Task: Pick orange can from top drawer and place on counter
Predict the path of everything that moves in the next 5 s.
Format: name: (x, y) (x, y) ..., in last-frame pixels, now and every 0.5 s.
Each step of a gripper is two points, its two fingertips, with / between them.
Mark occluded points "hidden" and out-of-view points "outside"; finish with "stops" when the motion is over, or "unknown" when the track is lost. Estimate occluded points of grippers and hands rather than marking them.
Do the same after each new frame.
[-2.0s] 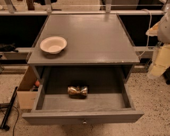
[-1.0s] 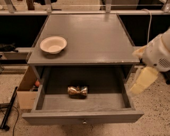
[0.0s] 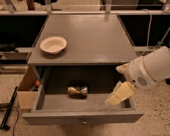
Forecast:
robot gripper: (107, 104)/(116, 69) (93, 100)/(105, 71) (79, 97)/(95, 73) (76, 98)/(93, 75) (73, 99)/(91, 77) (71, 100)/(89, 79) (70, 100)/(88, 79) (74, 99)/(90, 79) (76, 99)/(91, 78) (75, 99)/(90, 78) (74, 100)/(88, 80)

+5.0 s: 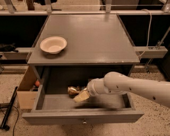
crushed orange can: (78, 91) (77, 91) (75, 90) (75, 90) (75, 90) (82, 85) (90, 81) (95, 84) (100, 86) (100, 75) (100, 64)
robot gripper: (74, 100)/(88, 80) (74, 98)/(85, 83) (76, 95)/(81, 87) (76, 94)/(81, 87) (76, 94)/(81, 87) (83, 90)/(88, 83) (90, 86)/(95, 79) (96, 89)/(101, 82) (102, 92)/(107, 84) (102, 82)/(107, 73) (101, 71)/(106, 62)

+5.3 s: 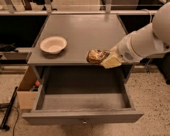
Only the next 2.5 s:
crushed orange can: (100, 57) (97, 56) (92, 53) (91, 51) (89, 49) (88, 48)
robot gripper: (101, 64)/(106, 54) (99, 63)/(104, 53) (94, 58)/(98, 50) (93, 57)/(97, 49) (91, 56)/(96, 47) (91, 55)/(95, 46)

